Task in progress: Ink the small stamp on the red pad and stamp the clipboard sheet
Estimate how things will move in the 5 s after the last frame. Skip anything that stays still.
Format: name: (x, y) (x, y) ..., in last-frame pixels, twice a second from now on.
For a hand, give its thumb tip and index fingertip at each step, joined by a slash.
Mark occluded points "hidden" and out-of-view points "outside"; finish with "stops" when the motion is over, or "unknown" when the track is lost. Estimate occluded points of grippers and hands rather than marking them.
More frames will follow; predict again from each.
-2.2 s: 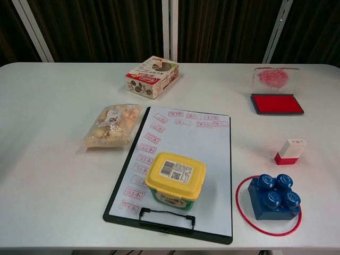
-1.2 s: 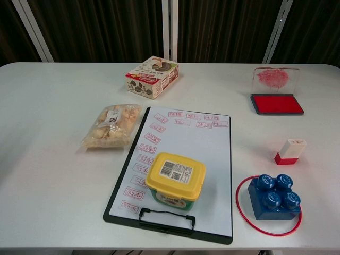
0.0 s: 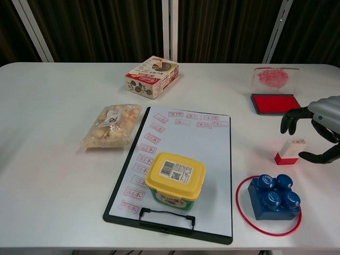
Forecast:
small white and red stamp: (290, 152) (290, 152) (290, 152) (290, 151) (296, 126) (307, 89) (298, 82) (286, 91) (283, 94) (284, 93) (285, 90)
right robot hand: (300, 155)/(292, 134) (296, 155)/(294, 139) (295, 154)/(295, 139) (292, 152)/(295, 140) (298, 127)/(303, 115) (309, 88)/(313, 77) (299, 79)/(301, 70) (287, 89)/(288, 80) (282, 94)/(285, 84) (282, 93)/(285, 83) (285, 89)/(287, 79)

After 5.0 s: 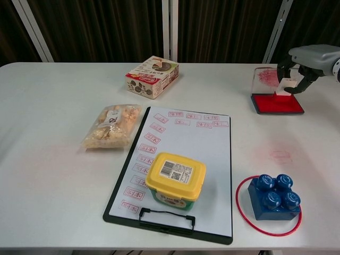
small white and red stamp: (285, 90) (271, 62) (229, 73) (193, 96) (180, 108) (171, 118) (172, 123) (173, 123) (173, 124) (173, 117) (186, 94)
right robot hand: (285, 89)/(287, 79) (273, 61)/(276, 48) (231, 72)/(231, 59) (195, 95)/(192, 83) (182, 108)/(177, 97) (173, 117)/(168, 107) (174, 122)/(170, 112) (174, 123)/(170, 112) (174, 125)/(169, 113) (175, 120)/(170, 107) (188, 95)/(184, 83)

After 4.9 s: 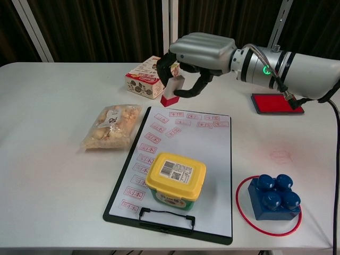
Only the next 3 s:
small white and red stamp: (172, 91) (242, 103) (279, 130) (286, 143) (285, 147) (288, 148) (289, 148)
right robot hand: (174, 92)/(170, 80) (245, 105)/(242, 92) (282, 132)/(278, 121) (290, 146)/(286, 135) (287, 150)/(284, 139) (290, 153)/(284, 143) (301, 148)/(280, 127)

